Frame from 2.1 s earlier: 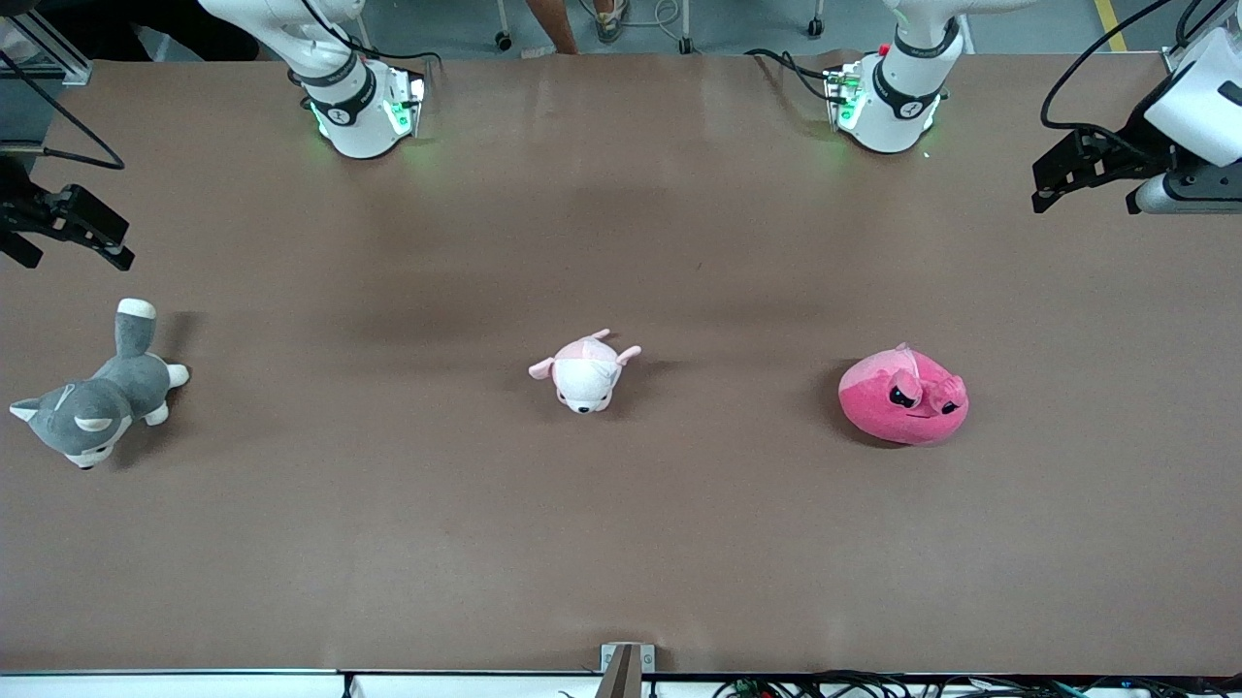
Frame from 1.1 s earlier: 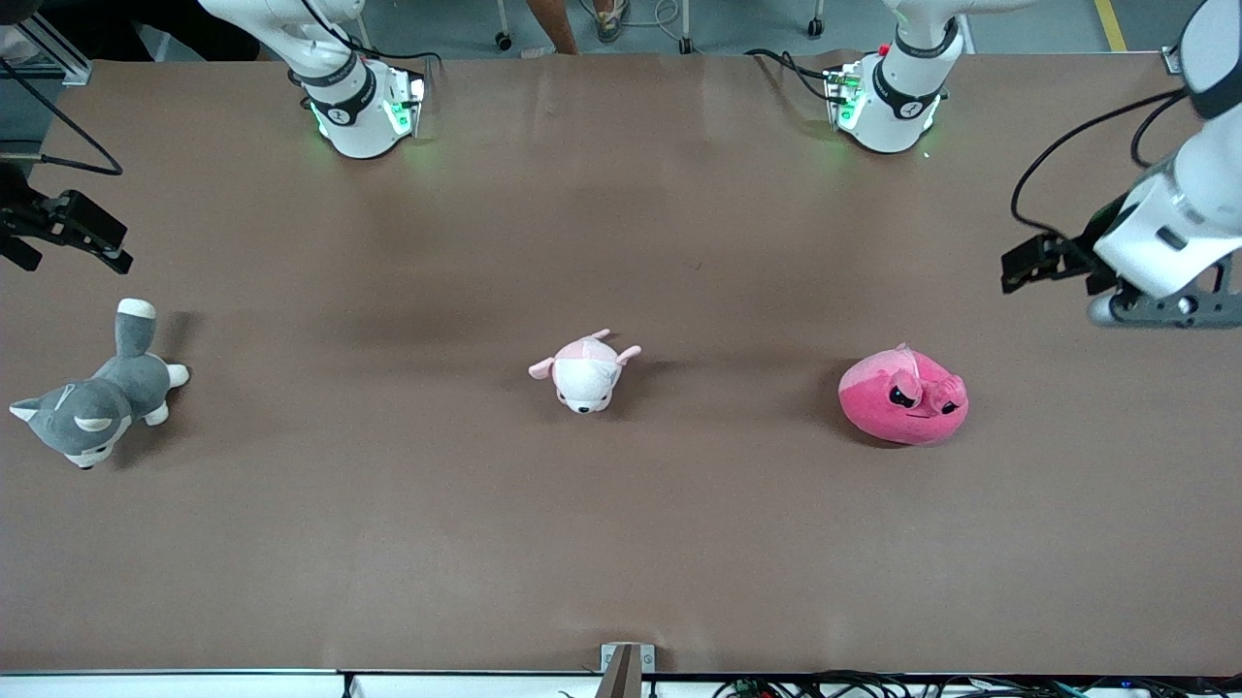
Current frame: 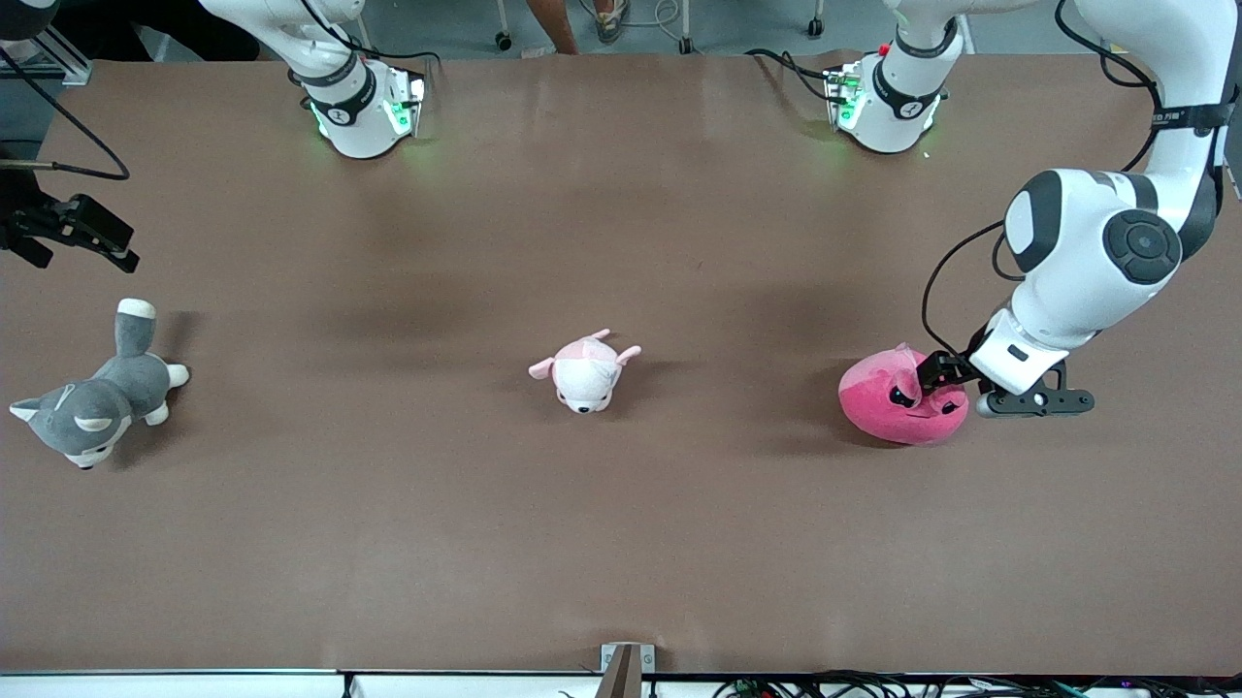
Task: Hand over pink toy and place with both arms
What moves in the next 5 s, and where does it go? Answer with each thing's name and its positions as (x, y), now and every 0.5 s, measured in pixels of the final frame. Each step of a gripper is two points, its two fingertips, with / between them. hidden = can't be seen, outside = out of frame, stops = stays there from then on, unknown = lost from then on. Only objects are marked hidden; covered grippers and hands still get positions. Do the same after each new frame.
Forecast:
bright pink round plush toy: (902, 396) (904, 396) (901, 400) (884, 403) (798, 374) (667, 330) (593, 299) (555, 278) (547, 275) stops
robot's left gripper: (923, 391)/(978, 391) (932, 397)/(971, 396) (948, 404)/(955, 403) (922, 393)/(929, 394) (804, 344)/(811, 345) (667, 293)/(674, 293) (581, 250)/(588, 248) (554, 234)/(560, 232) (549, 231)/(555, 228) stops
robot's right gripper: (51, 261)/(131, 266) (42, 256)/(124, 261) (38, 250)/(120, 255) (38, 250)/(120, 255) (49, 250)/(131, 253) (88, 242)/(163, 241) (237, 265)/(279, 252) (339, 256)/(371, 235) (400, 252)/(433, 231) (452, 258)/(486, 236) (471, 251)/(506, 230)

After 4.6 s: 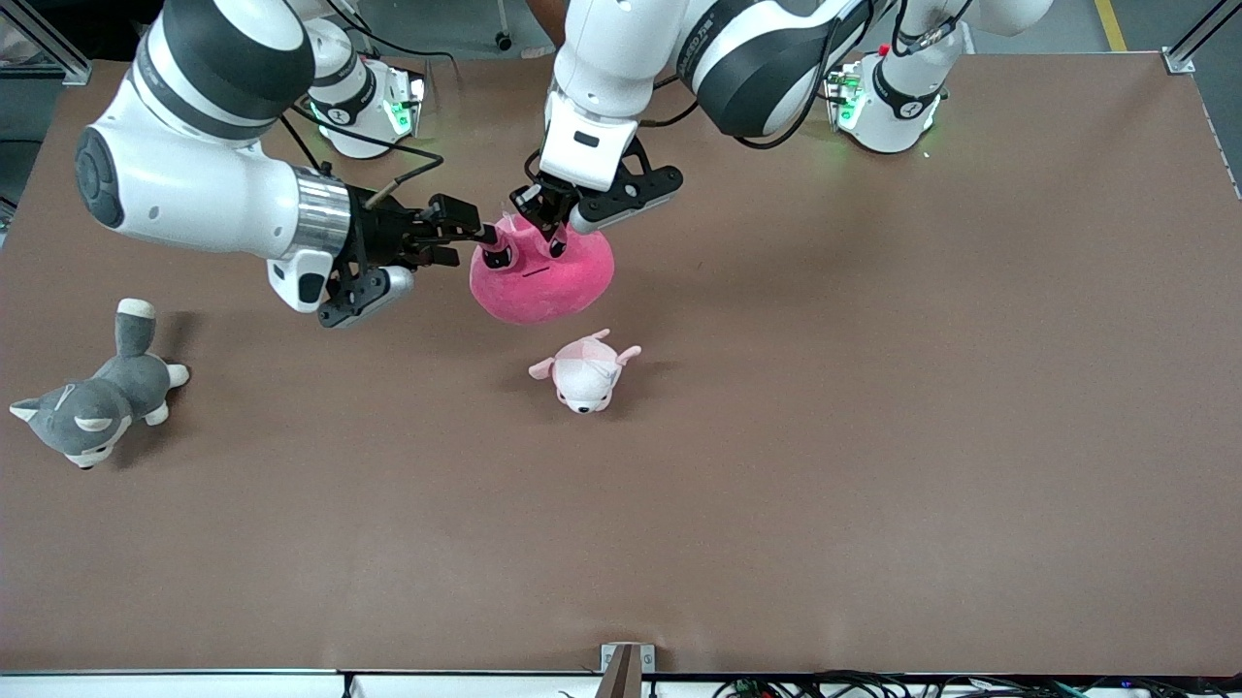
bright pink round plush toy: (541, 271) (541, 271) (544, 271) (548, 271) (535, 276) (481, 296) (342, 359) (310, 389) (322, 392) (324, 396) (332, 396)
robot's left gripper: (545, 227)/(551, 224) (545, 227)/(551, 225) (545, 228)/(551, 226) (546, 228)/(552, 226) (536, 228)/(563, 218) (624, 228)/(688, 201) (844, 269)/(914, 242) (992, 292)/(1072, 280) (1062, 253)/(1149, 248) (1061, 218)/(1146, 212) (1054, 214)/(1139, 209)
robot's right gripper: (460, 256)/(495, 234) (471, 252)/(506, 231) (481, 251)/(512, 233) (496, 244)/(502, 240) (496, 242)/(501, 239) (460, 258)/(465, 256) (289, 325)/(293, 322) (252, 373)/(255, 372) (274, 373)/(276, 371) (279, 373)/(282, 371) (286, 374)/(288, 372)

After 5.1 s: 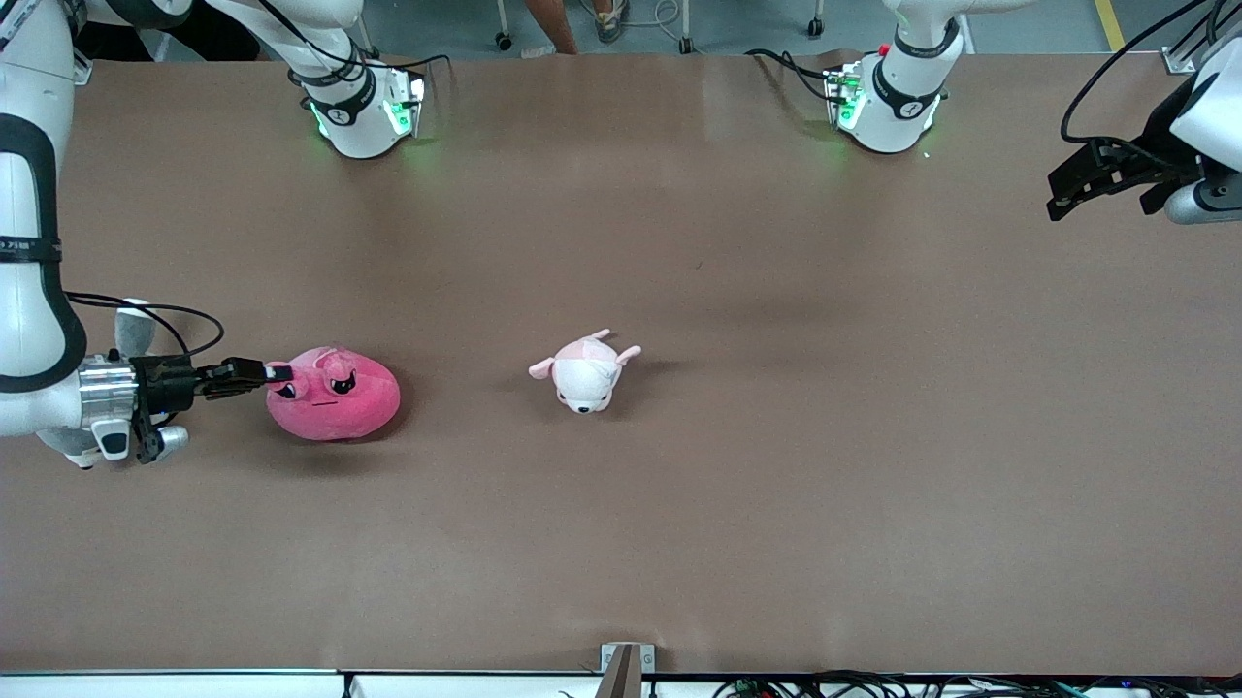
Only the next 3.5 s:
robot's left gripper: (1054, 213)/(1139, 208) (1049, 211)/(1133, 206) (1041, 210)/(1126, 207) (1036, 214)/(1120, 211) (1035, 221)/(1119, 218) (1031, 228)/(1113, 225) (1032, 226)/(1115, 224) (1039, 223)/(1124, 224)
robot's right gripper: (288, 374)/(290, 372) (292, 374)/(295, 373) (262, 399)/(276, 390) (148, 392)/(185, 378) (87, 358)/(150, 352) (31, 335)/(113, 341) (1, 337)/(87, 344) outside/(84, 305)

